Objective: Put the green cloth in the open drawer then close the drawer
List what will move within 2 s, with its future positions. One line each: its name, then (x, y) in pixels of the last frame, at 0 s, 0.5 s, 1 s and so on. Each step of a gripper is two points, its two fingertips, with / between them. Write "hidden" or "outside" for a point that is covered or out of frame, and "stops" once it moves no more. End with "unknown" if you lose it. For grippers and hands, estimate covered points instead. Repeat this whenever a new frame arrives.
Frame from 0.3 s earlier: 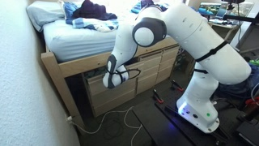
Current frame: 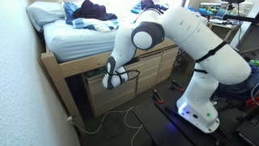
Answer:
gripper: (108, 80)/(108, 80) (108, 80)/(108, 80) (109, 84)/(109, 84) (111, 86)/(110, 86) (110, 90)/(110, 90)

